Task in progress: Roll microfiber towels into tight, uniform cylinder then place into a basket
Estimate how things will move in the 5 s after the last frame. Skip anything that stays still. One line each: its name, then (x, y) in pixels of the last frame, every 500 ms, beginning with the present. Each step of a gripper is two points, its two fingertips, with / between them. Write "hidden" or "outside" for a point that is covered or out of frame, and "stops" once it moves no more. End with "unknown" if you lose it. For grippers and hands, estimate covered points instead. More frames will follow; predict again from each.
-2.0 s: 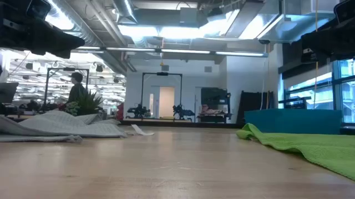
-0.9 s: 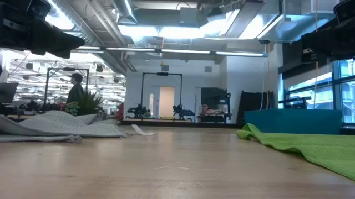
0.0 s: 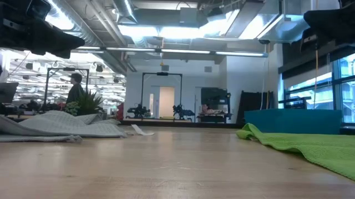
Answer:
robot's left gripper: (83, 42)/(82, 42) (83, 42)/(82, 42) (83, 42)/(82, 42) (83, 42)/(82, 42) (84, 9)/(83, 7) (100, 9)/(99, 8) (99, 15)/(98, 14) (99, 12)/(98, 10) stops
robot's right gripper: (305, 15)/(305, 16) outside outside outside outside (296, 0)/(296, 0) (249, 40)/(247, 41) (215, 44)/(208, 47) (162, 76)/(158, 75) (119, 109)/(117, 107) (122, 131)/(122, 127)

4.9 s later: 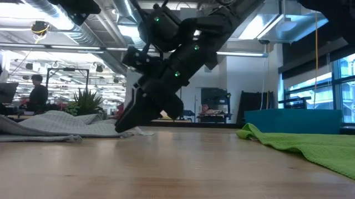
gray waffle towel: (53, 127) (54, 127) (57, 127) (93, 127) (116, 121) (120, 120) (120, 119) (120, 119) (121, 118) (122, 118) (122, 116)
robot's left gripper: (99, 11)/(98, 9) (99, 11)/(98, 9) (99, 11)/(98, 9) (101, 20)/(100, 19) (109, 51)/(109, 50) (131, 56)/(131, 55) (144, 53)/(143, 51) (156, 72)/(157, 70) (162, 72)/(162, 69) (165, 78)/(165, 76) (161, 74)/(161, 74)
robot's right gripper: (119, 129)/(119, 125) (128, 138)/(127, 134) (131, 138)/(131, 138) (159, 112)/(159, 112) (174, 75)/(174, 75) (173, 71)/(173, 71) (171, 70)/(171, 70) (170, 68)/(170, 68) (169, 68)/(169, 68) stops

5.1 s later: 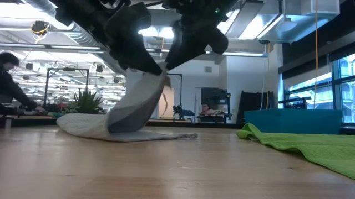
gray waffle towel: (122, 115) (118, 109) (111, 106) (109, 106) (107, 104) (103, 102) (114, 94) (137, 85) (161, 76) (175, 71) (170, 72)
robot's left gripper: (159, 73)/(159, 73) (140, 59)/(140, 59) (121, 55)/(121, 55) (121, 43)/(121, 43) (116, 46)/(116, 46) (110, 44)/(110, 44) (120, 25)/(120, 25) (131, 16)/(131, 16) (129, 19)/(129, 19) (135, 19)/(135, 19) (132, 21)/(132, 21)
robot's right gripper: (169, 68)/(167, 65) (178, 48)/(175, 48) (182, 84)/(176, 84) (186, 126)/(180, 122) (182, 141)/(179, 136) (181, 139)/(181, 139) (192, 99)/(192, 99) (208, 31)/(208, 31) (210, 17)/(210, 17) (212, 22)/(212, 22) (212, 16)/(212, 16)

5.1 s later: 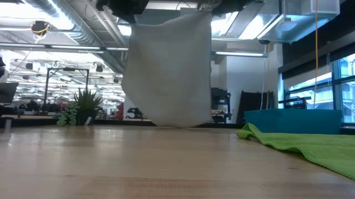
gray waffle towel: (169, 72) (176, 69) (177, 70) (178, 78) (176, 76) (169, 82) (162, 96) (156, 107) (150, 117) (145, 123) (143, 127)
robot's left gripper: (135, 23)/(135, 23) (143, 17)/(143, 17) (145, 18)/(145, 18) (150, 21)/(150, 21) (145, 21)/(145, 21) (139, 29)/(139, 29) (121, 49)/(121, 49) (78, 85)/(78, 85) (62, 105)/(62, 105) (55, 110)/(55, 110) (57, 111)/(56, 108)
robot's right gripper: (212, 13)/(212, 13) (213, 7)/(213, 7) (213, 8)/(213, 8) (214, 17)/(214, 17) (209, 16)/(209, 16) (214, 28)/(214, 28) (225, 57)/(225, 57) (250, 86)/(250, 86) (254, 103)/(254, 103) (250, 115)/(248, 116) (253, 114)/(245, 116)

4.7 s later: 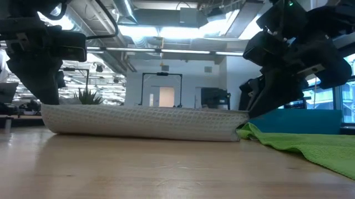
gray waffle towel: (144, 123) (142, 129) (141, 132) stops
robot's left gripper: (56, 109)/(56, 109) (54, 110)/(51, 107) (66, 68)/(64, 62) (97, 101)/(98, 101) (111, 121)/(113, 122) (116, 121)/(118, 123) (115, 120)/(117, 122) (118, 121)/(118, 122) (118, 123)/(117, 125) (117, 124)/(117, 124) (116, 115)/(116, 115)
robot's right gripper: (251, 115)/(248, 116) (254, 114)/(244, 116) (237, 106)/(229, 106) (219, 108)/(213, 107) (201, 131)/(199, 129) (202, 137)/(199, 135) stops

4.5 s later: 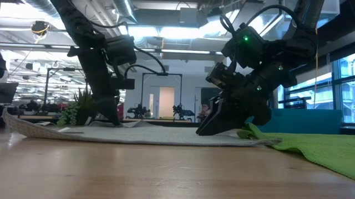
robot's left gripper: (117, 124)/(117, 124) (116, 115)/(116, 115) (115, 115)/(115, 115) (116, 105)/(118, 107) (117, 81)/(118, 81) (74, 71)/(70, 68) (37, 85)/(29, 83) (20, 107)/(9, 107) (18, 112)/(7, 114) (14, 126)/(4, 129) (9, 128)/(9, 128)
robot's right gripper: (203, 138)/(200, 136) (203, 138)/(200, 136) (203, 138)/(200, 136) (202, 134)/(199, 132) (212, 101)/(207, 100) (238, 104)/(227, 102) (245, 103)/(232, 102) (244, 102)/(231, 101) (244, 102)/(231, 101) (244, 102)/(232, 101) (256, 101)/(240, 102)

